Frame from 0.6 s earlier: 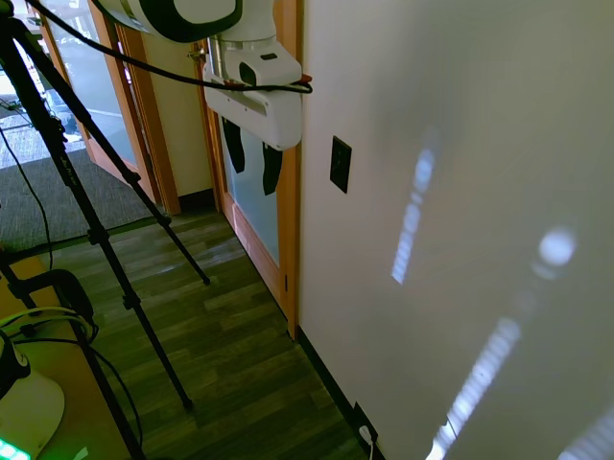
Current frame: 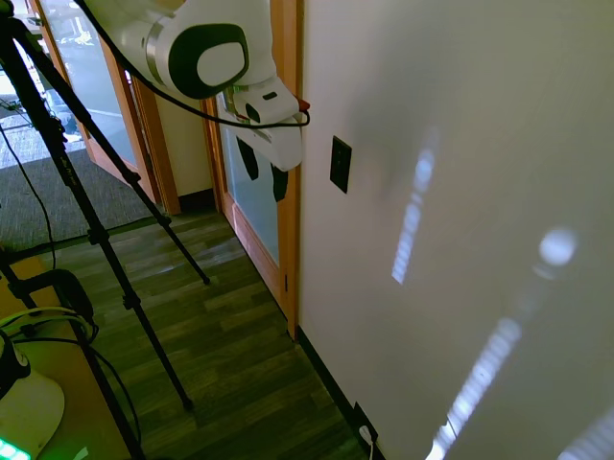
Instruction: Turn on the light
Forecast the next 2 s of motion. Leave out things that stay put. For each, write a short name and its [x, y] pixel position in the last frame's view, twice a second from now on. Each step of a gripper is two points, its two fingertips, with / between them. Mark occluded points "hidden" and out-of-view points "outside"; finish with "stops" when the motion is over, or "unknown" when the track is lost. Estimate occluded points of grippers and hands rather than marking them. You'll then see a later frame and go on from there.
white gripper with black fingers: [254, 179]/[278, 200] [291, 165]/[310, 185] [318, 166]/[334, 184] [328, 173]/[339, 186] [332, 178]/[336, 182]

